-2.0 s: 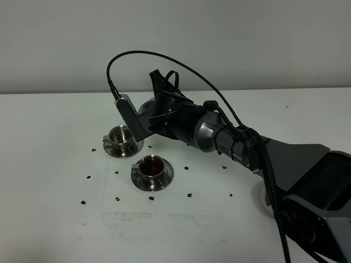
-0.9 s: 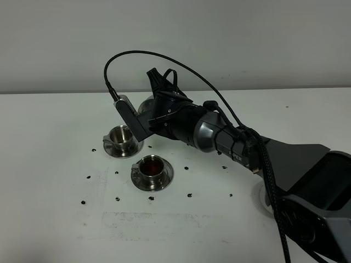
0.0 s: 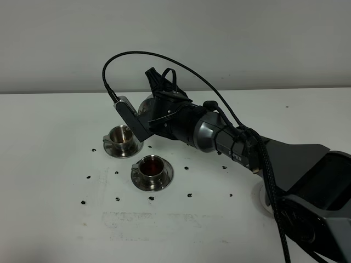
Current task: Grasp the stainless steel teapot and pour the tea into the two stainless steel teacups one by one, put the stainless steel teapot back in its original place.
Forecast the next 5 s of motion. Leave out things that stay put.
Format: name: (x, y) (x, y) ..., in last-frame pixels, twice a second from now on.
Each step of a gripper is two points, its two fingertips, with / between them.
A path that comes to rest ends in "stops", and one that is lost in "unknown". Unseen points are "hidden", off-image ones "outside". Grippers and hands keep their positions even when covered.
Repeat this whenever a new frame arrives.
black robot gripper: (168, 112)/(169, 106) (167, 113)/(169, 108) (168, 112)/(169, 107) (168, 111)/(169, 106) (168, 111)/(169, 106) (168, 110)/(169, 104) (168, 109)/(169, 103) (168, 108)/(169, 103) (166, 108)/(166, 102) stops

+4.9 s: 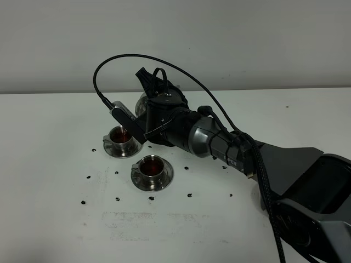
stainless steel teapot: (152, 108) (153, 108) (153, 107) (153, 106) (152, 107) (148, 105) (117, 113) (101, 135) (103, 152) (102, 158) (120, 131)
black robot gripper: (166, 106)/(166, 100) (166, 105)/(166, 99) (166, 104)/(166, 98) (166, 103)/(166, 97) (166, 105)/(166, 100) (163, 107)/(165, 101) (138, 125)/(142, 119) (121, 150)/(127, 146) (121, 166)/(126, 162) (119, 173)/(125, 169) (139, 148)/(144, 144)

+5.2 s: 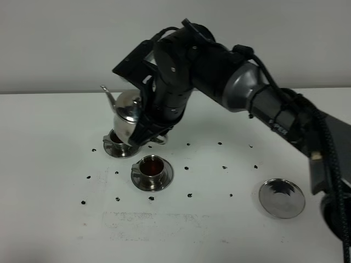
stainless steel teapot: (133, 118) (236, 140) (280, 176) (283, 185) (282, 188) (281, 189) (283, 189) stops
black robot gripper: (152, 136)/(158, 132) (250, 167)/(257, 163) (291, 202)/(297, 199) (294, 210)/(301, 207) (293, 212)/(300, 209) (291, 211)/(299, 209) (288, 201)/(306, 204) (302, 182)/(319, 177) outside outside outside

